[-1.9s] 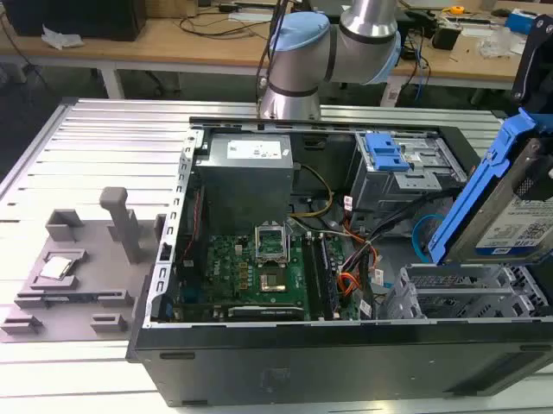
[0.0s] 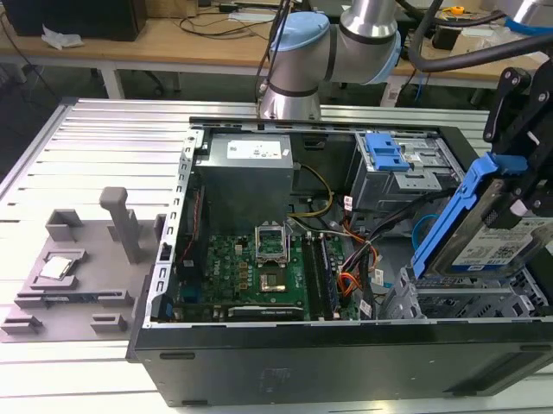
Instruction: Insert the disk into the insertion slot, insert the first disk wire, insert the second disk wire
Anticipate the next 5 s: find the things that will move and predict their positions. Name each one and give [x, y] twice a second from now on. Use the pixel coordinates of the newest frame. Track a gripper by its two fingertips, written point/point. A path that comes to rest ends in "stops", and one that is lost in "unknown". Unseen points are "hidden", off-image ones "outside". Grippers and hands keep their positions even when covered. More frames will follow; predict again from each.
hard disk in blue caddy: [498, 220] [494, 225] [490, 229] [485, 236] [480, 243] [475, 247] [472, 251] [469, 256] [462, 267] [456, 279] [449, 290]
gripper: [482, 201]/[495, 223] [479, 204]/[492, 227] [476, 209]/[488, 232] [472, 217]/[483, 239] [467, 223]/[478, 245] [464, 227]/[475, 249] [460, 233]/[470, 255] [459, 235]/[469, 256] [458, 231]/[471, 259] [460, 238]/[467, 254] [463, 245]/[463, 246]

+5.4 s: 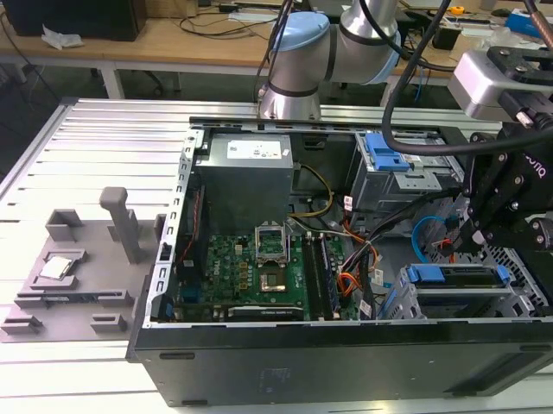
gripper: [463, 245]/[463, 246] [463, 246]/[463, 246] [472, 245]/[472, 246] [476, 240]/[477, 240] [474, 232]/[475, 233] [473, 234]/[474, 235] [468, 229]/[476, 243] [465, 234]/[471, 249] [465, 236]/[471, 250] [467, 240]/[469, 246] [467, 241]/[469, 246]

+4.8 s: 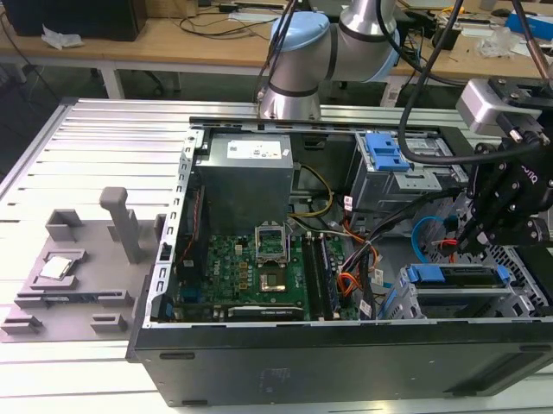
multicoloured power wire with black plug: [452, 247] [454, 250] [457, 252] [459, 254] [459, 255] stops
gripper: [467, 240]/[469, 246] [469, 246]/[472, 251] [474, 250]/[477, 256] [476, 253]/[479, 259] [476, 255]/[479, 261] [475, 256]/[478, 262] [476, 258]/[478, 264] [476, 259]/[478, 265] [475, 261]/[478, 267] [475, 261]/[478, 267] [485, 244]/[491, 256]

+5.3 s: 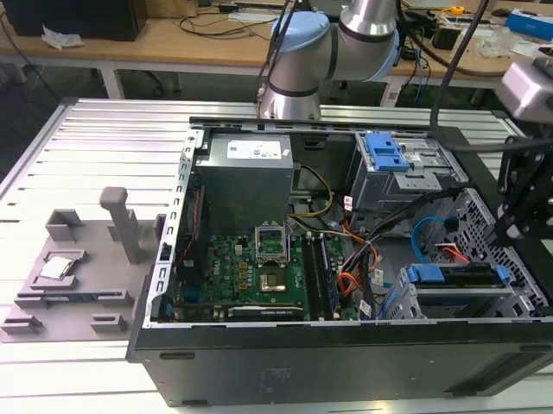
gripper: [498, 237]/[498, 237] [499, 235]/[499, 236] [499, 235]/[499, 236] [495, 229]/[501, 240] [473, 218]/[478, 228] [452, 212]/[457, 222] [448, 214]/[453, 224] [441, 216]/[447, 226] [442, 217]/[447, 225] [444, 221]/[444, 221] [444, 221]/[444, 221]

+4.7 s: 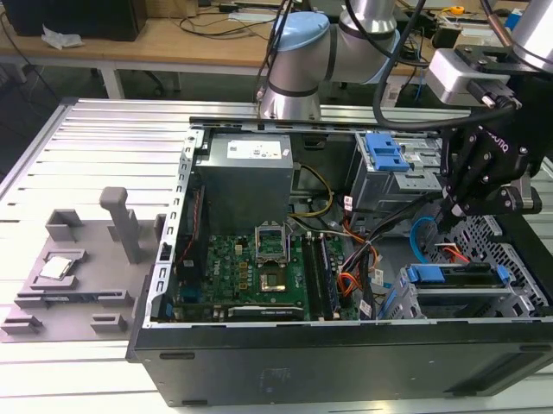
blue SATA data cable: [427, 234] [427, 233] [428, 234] [429, 237] [430, 237] [431, 239] [434, 245] [435, 246] stops
gripper: [444, 221]/[444, 221] [443, 219]/[446, 224] [442, 219]/[447, 228] [444, 226]/[451, 236] [443, 228]/[449, 237] [445, 231]/[448, 235] [454, 250]/[457, 255] [453, 250]/[456, 254] [455, 253]/[458, 257] [458, 256]/[461, 260] [458, 258]/[460, 263]

